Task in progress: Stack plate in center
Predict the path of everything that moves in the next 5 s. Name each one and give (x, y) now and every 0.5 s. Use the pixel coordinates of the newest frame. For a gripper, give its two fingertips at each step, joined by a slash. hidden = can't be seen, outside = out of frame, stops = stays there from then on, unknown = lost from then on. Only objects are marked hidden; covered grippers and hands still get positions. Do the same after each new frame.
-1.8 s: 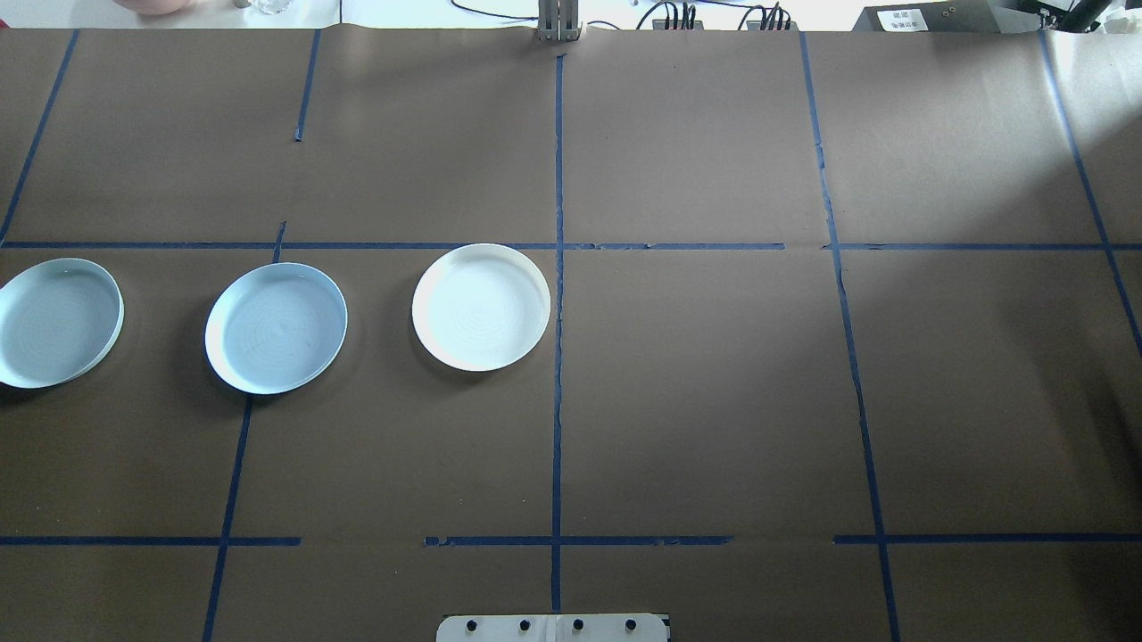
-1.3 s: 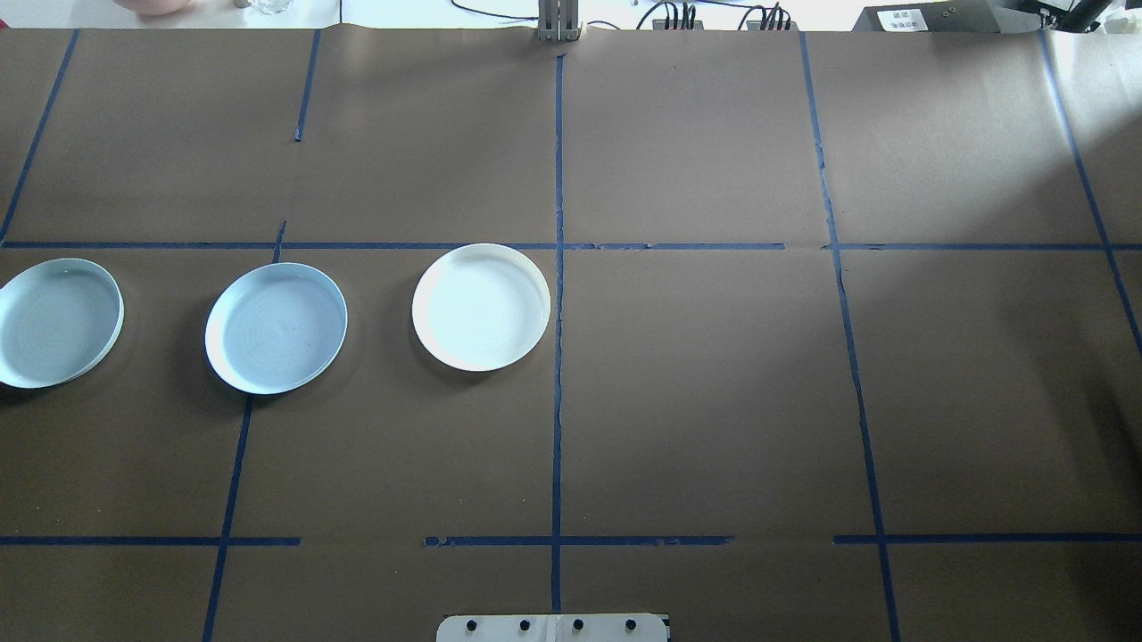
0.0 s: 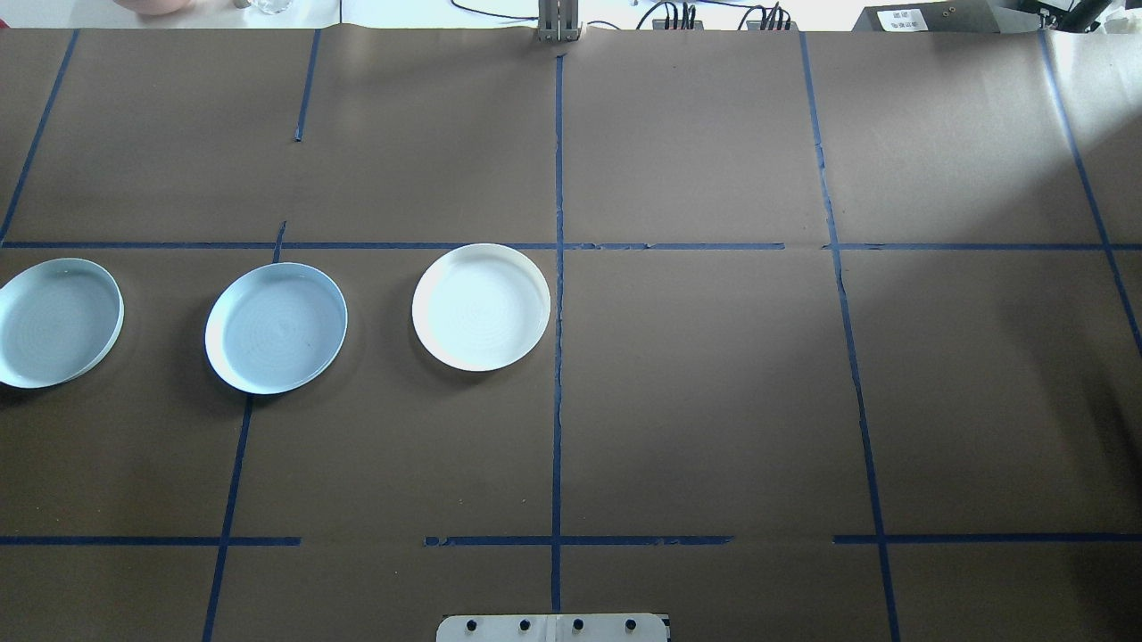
light blue plate: (54, 323) (54, 323) (54, 323) (54, 323) (54, 323) (54, 323) (54, 323) (58, 312) (74, 313) (98, 307) (122, 298)
gripper: outside outside outside (17, 295)/(0, 306) (17, 300)/(0, 310) (19, 304)/(0, 312) (15, 306)/(1, 312) (9, 307)/(3, 311) (18, 308)/(13, 312) (39, 305)/(33, 309) (61, 302)/(54, 305)

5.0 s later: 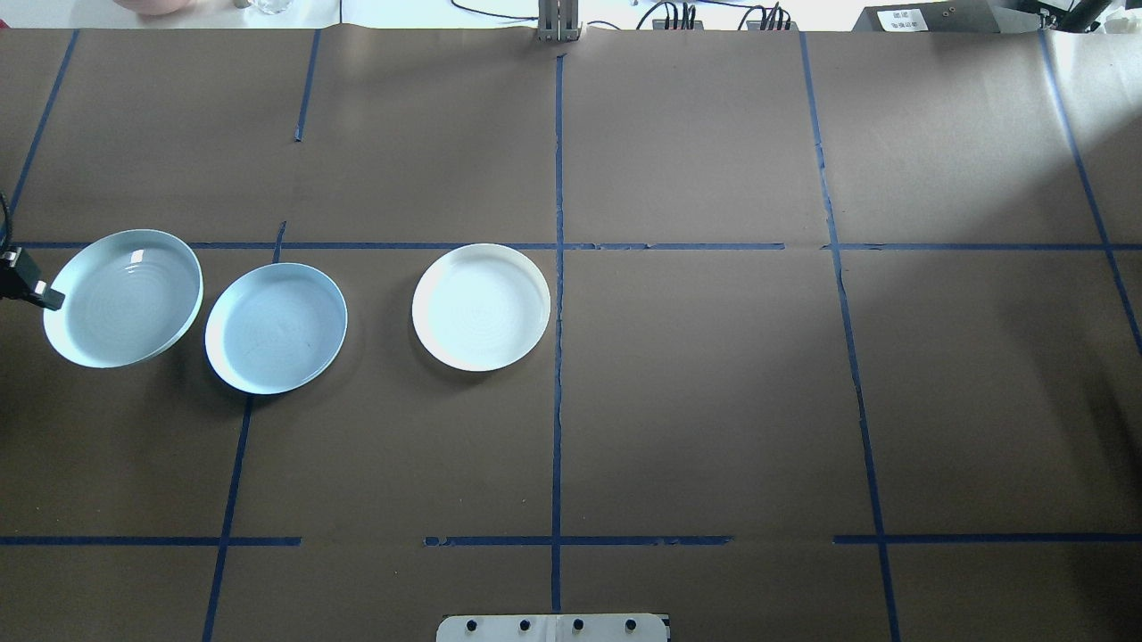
light blue plate: (123, 298) (197, 299) (238, 307) (259, 317) (263, 320) (265, 322) (266, 323) (267, 323) (270, 324) (277, 326) (278, 326)
gripper: (62, 301)/(55, 305) (136, 303)/(131, 307) (176, 313)/(171, 317) (197, 324)/(192, 327) (202, 327)/(195, 331) (205, 330)/(197, 333) (205, 332)/(198, 333) (206, 331)/(199, 333) (208, 330)/(199, 334) (216, 325)/(194, 335) (249, 309)/(209, 323)

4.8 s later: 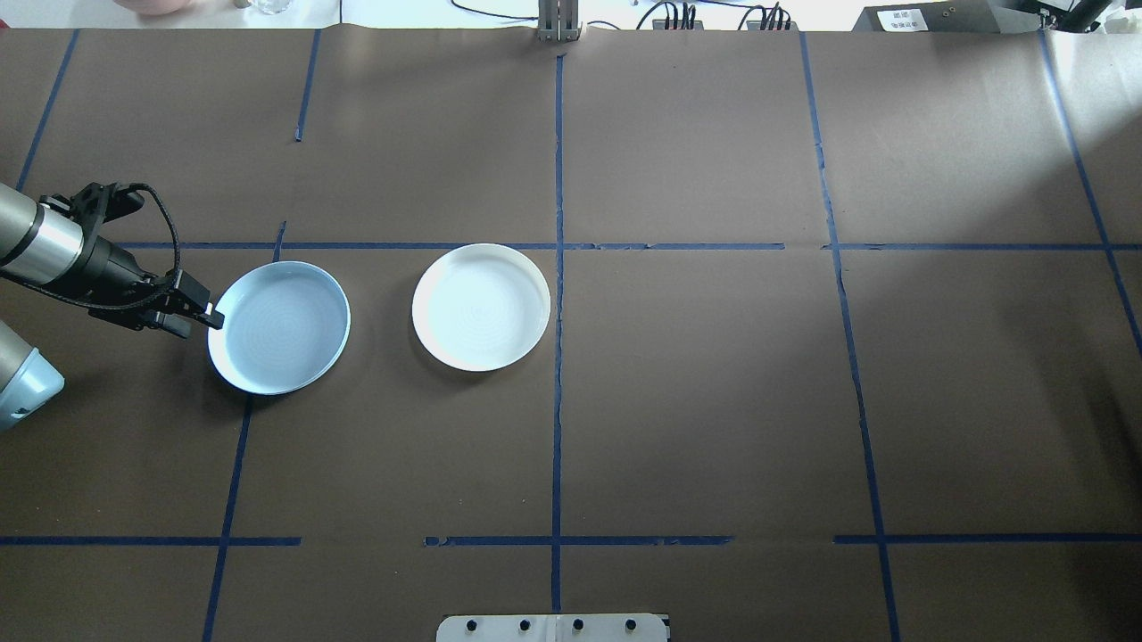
white plate: (482, 307) (482, 307) (482, 307) (482, 307) (482, 307) (482, 307) (482, 307) (483, 306) (486, 304) (468, 273) (409, 249)
gripper: (223, 321)/(187, 333) (276, 297)/(232, 313) (357, 298)/(311, 315) (415, 304)/(363, 321) (440, 321)/(386, 338) (443, 324)/(392, 338) (441, 321)/(399, 333) (437, 317)/(409, 326) (432, 315)/(418, 320) (408, 284)/(399, 287) (345, 260)/(338, 263)

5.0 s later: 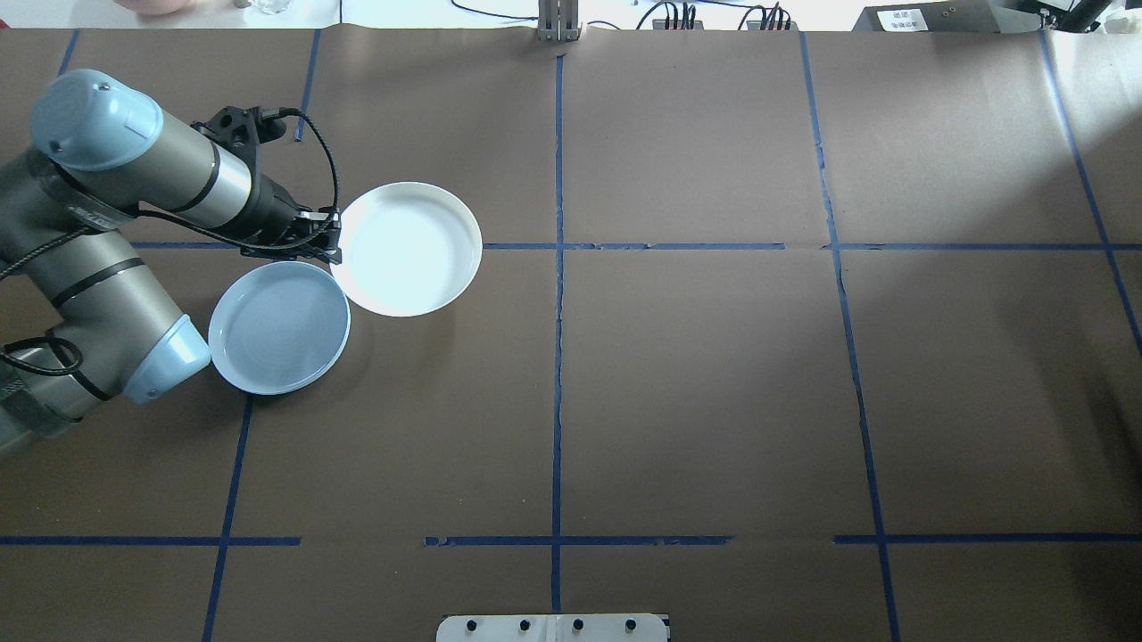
white plate: (405, 248) (317, 267) (266, 289) (255, 298) (256, 301) (258, 301) (261, 302) (265, 307) (273, 321) stops
gripper: (341, 259)/(334, 262) (251, 270)/(244, 273) (201, 291)/(194, 294) (191, 298)/(184, 302) (193, 301)/(186, 304) (195, 301)/(188, 305) (197, 302)/(189, 305) (199, 305)/(192, 309) (204, 310)/(192, 316) (191, 299)/(161, 307) (159, 285)/(119, 290)

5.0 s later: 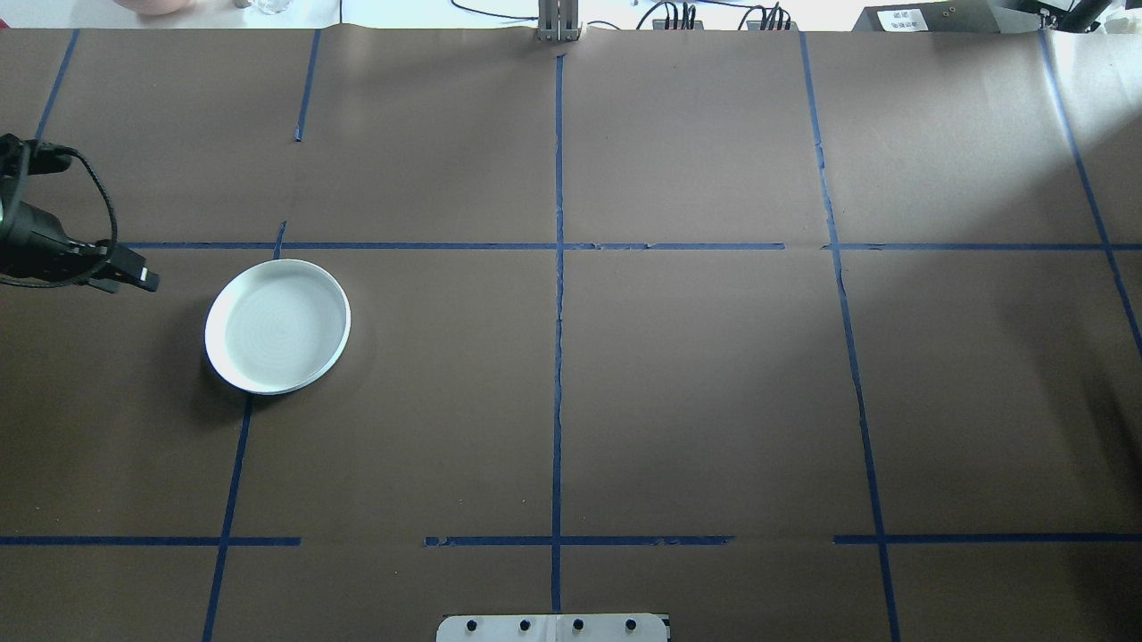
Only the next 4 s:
gripper: (157, 284)/(116, 289) (50, 243)/(5, 246) outside outside outside outside outside outside outside

